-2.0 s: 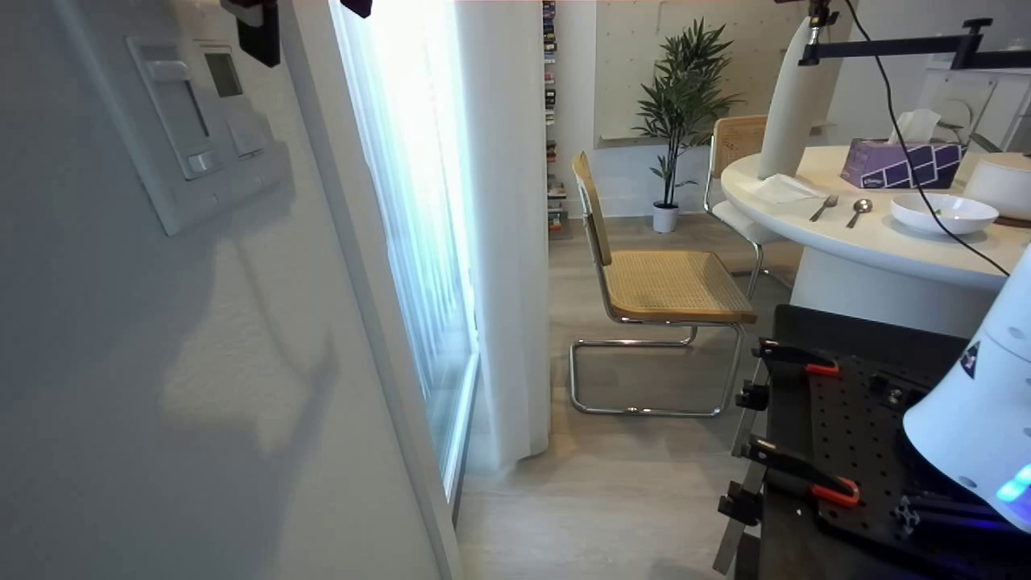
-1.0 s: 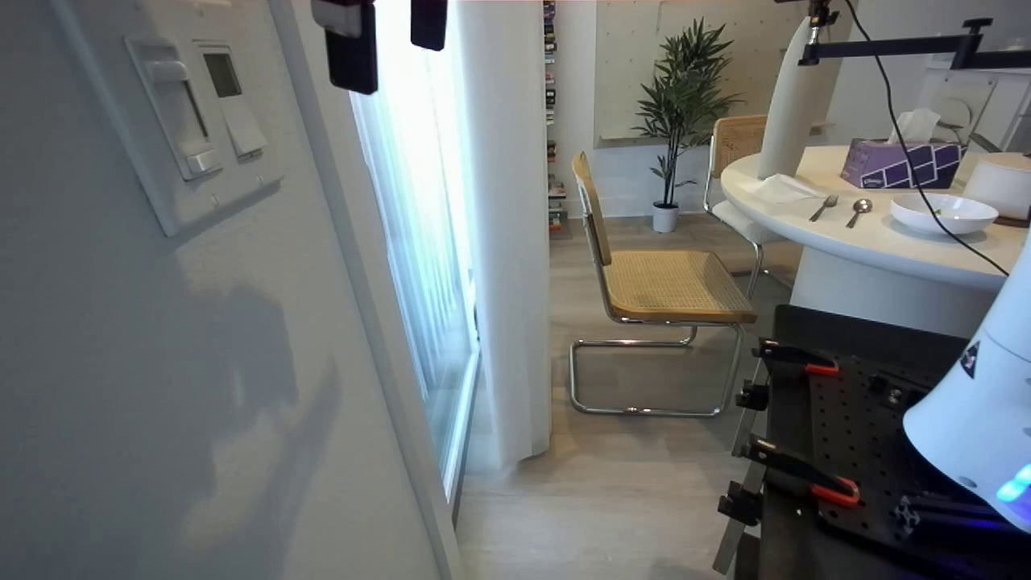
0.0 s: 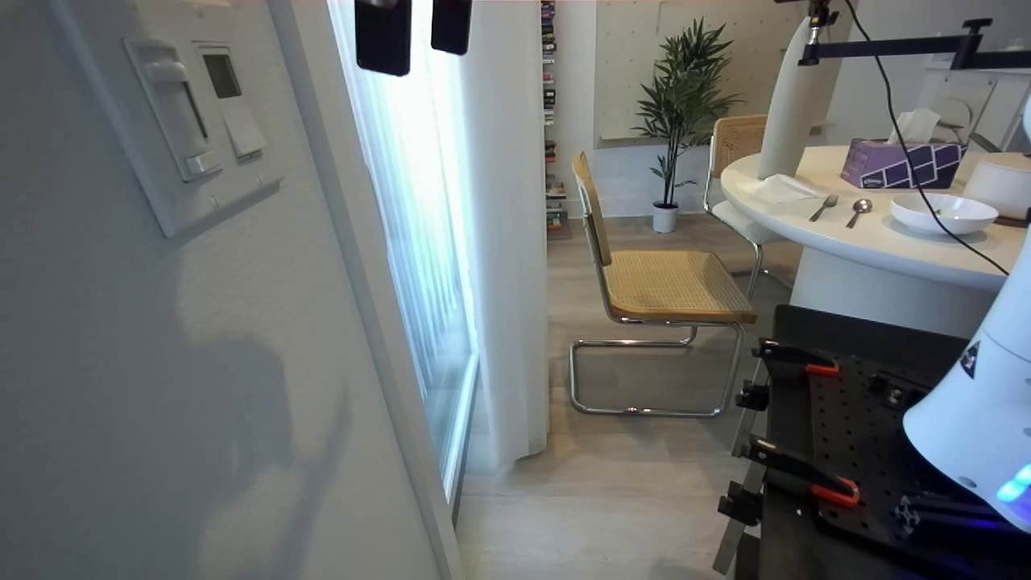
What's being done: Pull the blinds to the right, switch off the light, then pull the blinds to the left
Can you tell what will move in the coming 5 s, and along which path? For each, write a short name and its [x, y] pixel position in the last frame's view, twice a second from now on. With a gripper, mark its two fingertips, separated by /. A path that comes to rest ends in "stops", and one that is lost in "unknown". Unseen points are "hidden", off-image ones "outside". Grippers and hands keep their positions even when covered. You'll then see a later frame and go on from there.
black robot gripper: [383, 69]/[449, 48] [386, 74]/[449, 52] [388, 95]/[440, 71] [346, 94]/[369, 88] [290, 126]/[300, 124] [258, 150]/[268, 149] [242, 159]/[252, 156] [236, 164]/[246, 161] [232, 167]/[242, 163] [225, 168]/[235, 165] [221, 169]/[230, 166]

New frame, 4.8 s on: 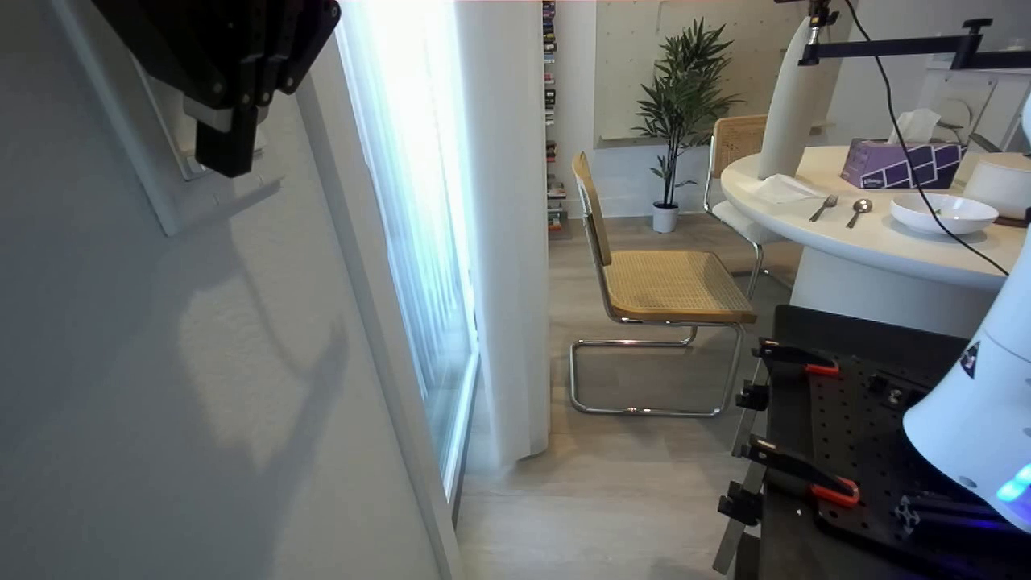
black robot gripper: [221, 169]/[230, 166] [221, 169]/[230, 166] [219, 169]/[229, 166] [223, 168]/[233, 164] [227, 166]/[236, 163] [238, 176]/[247, 173] [232, 177]/[241, 174] [225, 178]/[234, 174] [223, 184]/[233, 181] [268, 161]/[278, 158] [400, 72]/[411, 71]

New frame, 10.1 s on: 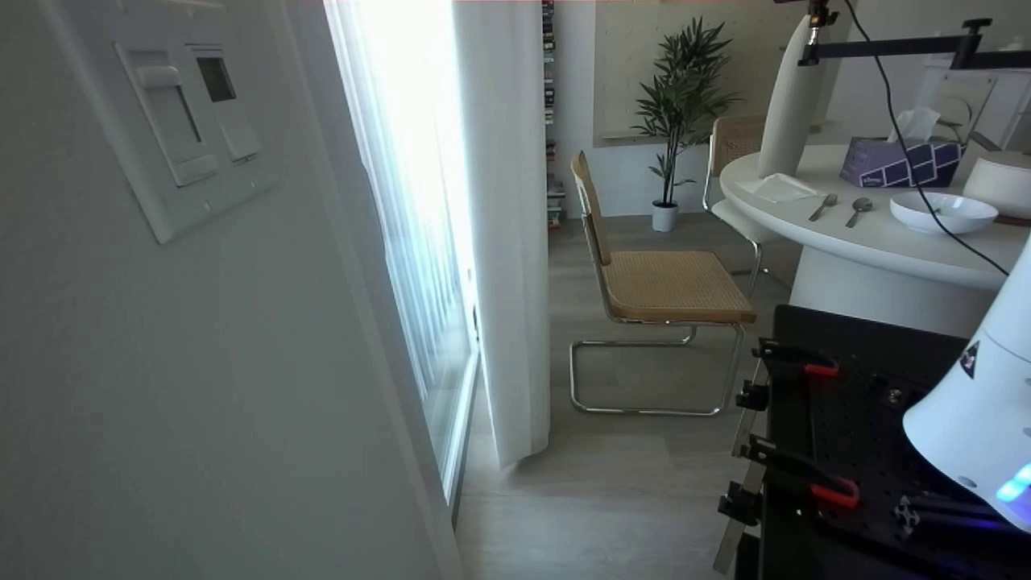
white sheer curtain: [507, 219] [519, 213] [528, 213] [533, 216] [526, 216] [519, 216] [516, 220] [505, 225] [497, 237] [503, 249] [516, 267]

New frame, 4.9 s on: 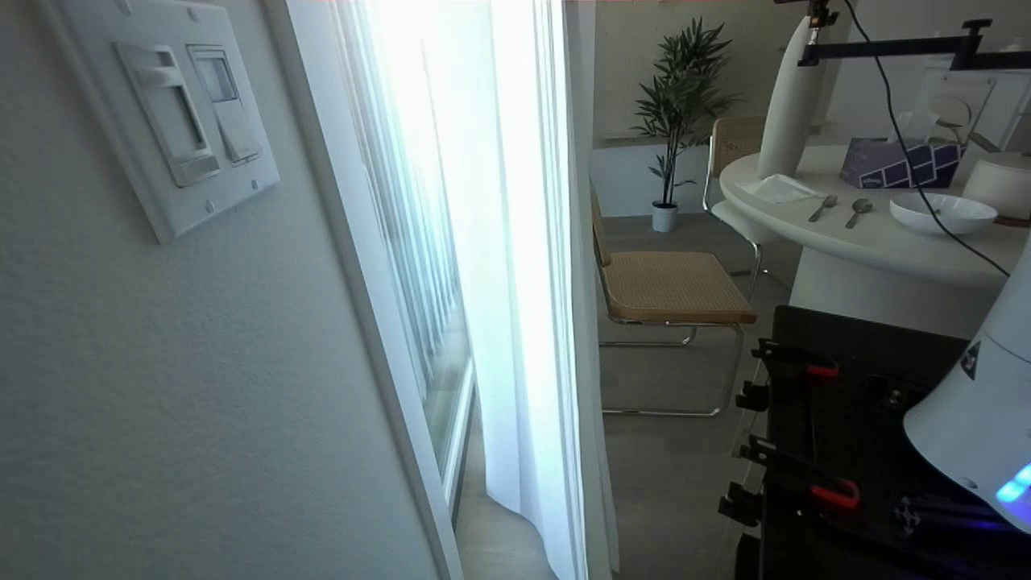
white sheer curtain: [519, 267] [500, 267] [478, 270] [472, 276] [461, 269] [452, 258] [458, 258] [468, 261] [481, 266] [494, 270] [469, 271]

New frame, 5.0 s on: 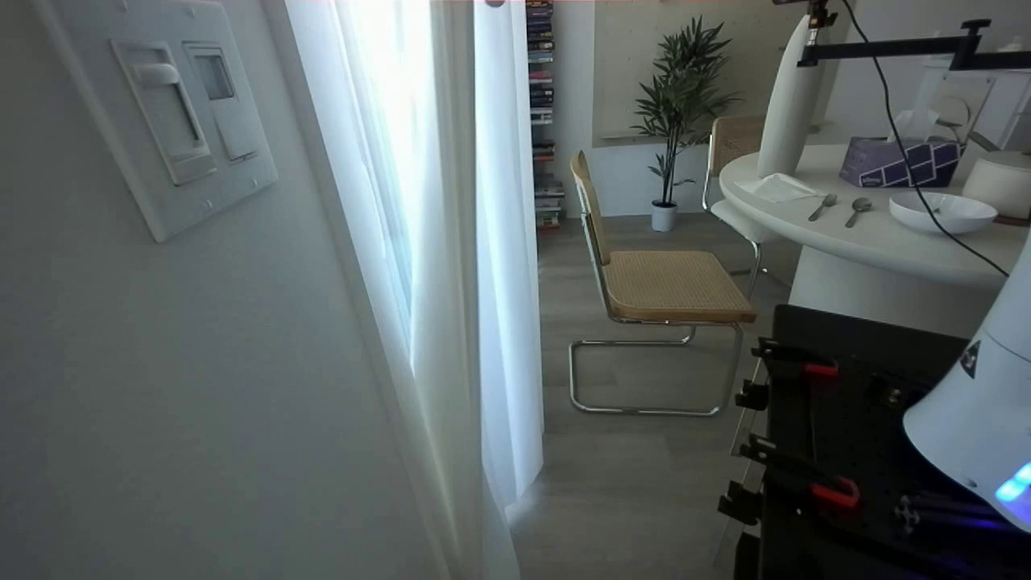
white sheer curtain: [469, 271] [524, 268] [557, 271] [584, 273] [610, 276] [600, 276] [567, 274] [531, 270] [496, 267] [468, 264] [470, 264]

